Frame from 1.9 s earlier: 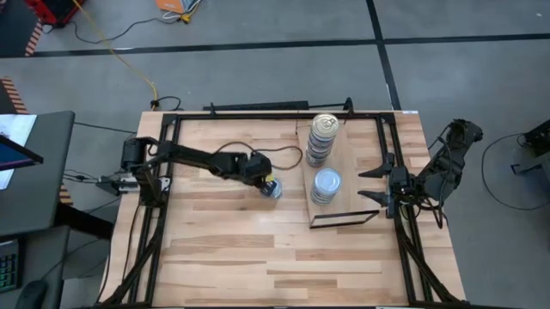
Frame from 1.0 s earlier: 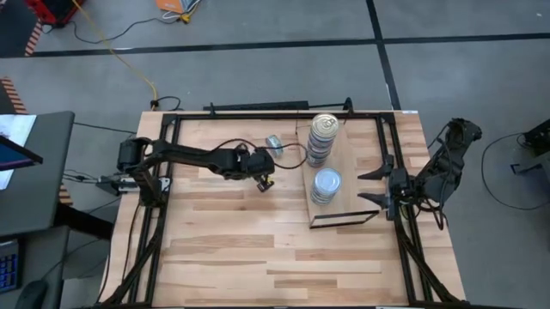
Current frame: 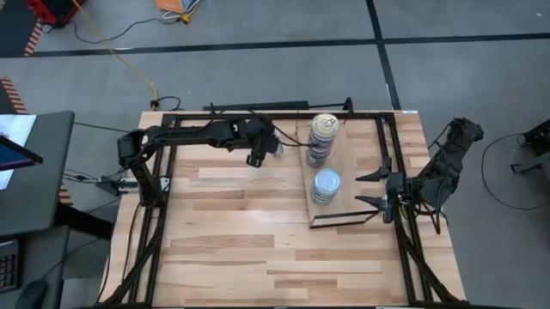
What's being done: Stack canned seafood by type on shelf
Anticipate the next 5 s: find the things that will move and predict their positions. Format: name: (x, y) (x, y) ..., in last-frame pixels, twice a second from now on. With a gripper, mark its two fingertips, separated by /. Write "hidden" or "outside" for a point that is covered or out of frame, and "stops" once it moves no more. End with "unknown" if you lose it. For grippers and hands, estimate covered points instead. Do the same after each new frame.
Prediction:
light blue seafood can: (275, 149) (280, 154) (283, 157) (279, 156) (274, 156) (272, 157) (277, 174) (292, 183) (318, 180) (330, 167) (331, 173)
robot's left gripper: (273, 133)/(270, 147) (284, 138)/(279, 152) (288, 149)/(281, 161) (284, 150)/(277, 161) (274, 150)/(265, 160) (269, 151)/(264, 155) (268, 171)/(266, 177) (287, 194)/(288, 200) (312, 181)/(314, 187) (326, 169)/(330, 174) (327, 177)/(331, 181)
robot's right gripper: (356, 196)/(356, 178) (357, 185)/(359, 166) (359, 183)/(361, 164) (359, 183)/(361, 165) (359, 183)/(361, 165) (359, 183)/(361, 165) (361, 182)/(363, 163) (365, 181)/(365, 163) (363, 186)/(363, 168) stops

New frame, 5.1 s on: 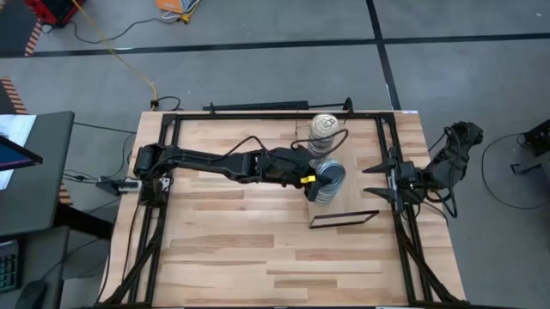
robot's left gripper: (328, 176)/(331, 181) (330, 181)/(334, 185) (330, 183)/(335, 188) (328, 180)/(334, 189) (324, 172)/(331, 184) (322, 166)/(328, 179) (319, 153)/(324, 170) (296, 174)/(300, 191) (272, 185)/(274, 201) (263, 183)/(265, 199) (247, 174)/(250, 189)
robot's right gripper: (365, 190)/(363, 172) (365, 190)/(363, 172) (365, 190)/(363, 171) (365, 190)/(363, 171) (365, 190)/(363, 172) (365, 190)/(363, 172) (368, 184)/(366, 166) (376, 172)/(374, 155) (374, 167)/(374, 151) (361, 174)/(360, 160) (354, 166)/(354, 153)

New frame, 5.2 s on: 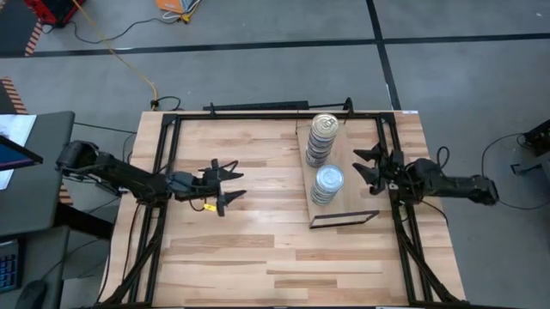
robot's left gripper: (245, 176)/(247, 191) (230, 173)/(232, 188) (224, 176)/(225, 191) (221, 181)/(222, 196) stops
robot's right gripper: (353, 163)/(354, 150) (358, 155)/(361, 141) (349, 161)/(353, 147) (344, 166)/(347, 155) stops

